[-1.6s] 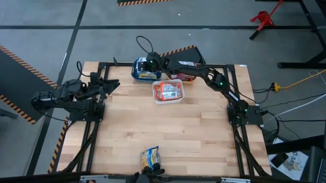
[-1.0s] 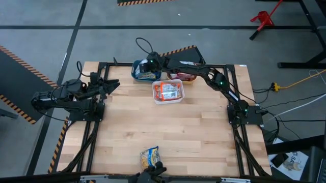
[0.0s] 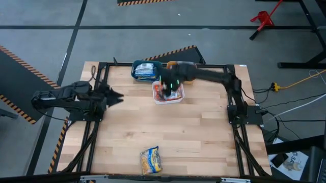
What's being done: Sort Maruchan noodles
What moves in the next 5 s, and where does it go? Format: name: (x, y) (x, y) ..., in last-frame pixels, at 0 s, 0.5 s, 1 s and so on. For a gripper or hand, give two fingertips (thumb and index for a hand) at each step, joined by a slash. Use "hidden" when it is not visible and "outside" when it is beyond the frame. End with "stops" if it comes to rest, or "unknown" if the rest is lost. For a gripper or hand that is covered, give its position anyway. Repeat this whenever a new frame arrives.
blue and yellow noodle packet: (151, 160) (151, 152) (152, 145) (153, 134) (154, 131) (156, 129) (159, 131) (163, 133) (166, 134) stops
robot's left gripper: (123, 95)/(123, 99) (132, 115)/(131, 120) (133, 120)/(132, 125) (134, 118)/(134, 123) (142, 118)/(142, 125) (143, 124)/(144, 130) (145, 132)/(146, 137) (147, 128)/(148, 132) (154, 128)/(153, 134) (158, 129)/(158, 134) (156, 130)/(156, 135)
robot's right gripper: (165, 95)/(169, 90) (156, 151)/(159, 143) (153, 159)/(155, 152) (154, 132)/(157, 127) (158, 132)/(163, 127) (161, 136)/(168, 134) (163, 139)/(169, 140) (165, 138)/(170, 139) (166, 144)/(172, 145) (168, 147)/(174, 147) (164, 141)/(170, 142)

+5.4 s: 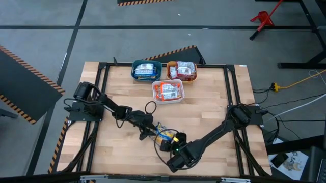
blue and yellow noodle packet: (164, 135) (162, 135) (162, 135) (162, 135) (161, 136) (160, 136) (158, 133) (156, 132) (158, 134) stops
robot's left gripper: (155, 130)/(155, 135) (154, 130)/(154, 135) (154, 130)/(154, 135) (153, 129)/(154, 134) (153, 129)/(154, 134) (153, 129)/(154, 133) (154, 127)/(155, 132) (151, 122)/(152, 126) (152, 130)/(153, 134) stops
robot's right gripper: (165, 143)/(170, 145) (162, 137)/(167, 139) (161, 140)/(167, 141) (160, 139)/(165, 141) (162, 145)/(167, 147) (162, 142)/(167, 144) (164, 147)/(168, 150) (171, 148)/(176, 149) (171, 145)/(177, 147) (168, 138)/(173, 140) (163, 141)/(168, 143)

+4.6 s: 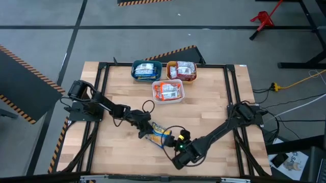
blue and yellow noodle packet: (158, 135) (158, 134) (158, 134) (156, 134) (152, 128) (149, 103) (147, 73) (148, 68) stops
black-gloved hand: outside outside outside outside outside outside outside (157, 173)/(167, 167) (158, 168)/(167, 162) (162, 166)/(171, 160) (171, 167)/(182, 165)
robot's left gripper: (151, 129)/(152, 133) (151, 129)/(152, 133) (151, 129)/(152, 133) (149, 129)/(150, 132) (145, 120)/(146, 122) (134, 108)/(132, 109) (126, 94)/(124, 95) (127, 91)/(125, 92) stops
robot's right gripper: (166, 139)/(171, 141) (163, 140)/(168, 143) (159, 134)/(163, 137) (159, 135)/(160, 136) (157, 134)/(157, 134) (149, 104)/(149, 104) (153, 73)/(153, 73) (149, 67)/(149, 67) (151, 67)/(152, 67) (153, 65)/(156, 66) (157, 60)/(160, 60)

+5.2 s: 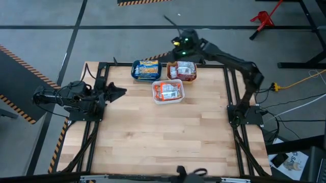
robot's left gripper: (126, 90)/(125, 93) (119, 86)/(117, 89) (117, 92)/(114, 97) (129, 106)/(126, 110) (128, 106)/(125, 110) (128, 105)/(126, 110) (130, 102)/(128, 107) (130, 105)/(128, 110) stops
robot's right gripper: (160, 58)/(162, 57) (186, 67)/(186, 63) (209, 83)/(207, 79) (206, 102)/(204, 98) (220, 103)/(215, 99) (209, 101)/(207, 97) (207, 100)/(206, 96) (205, 102)/(204, 98) stops

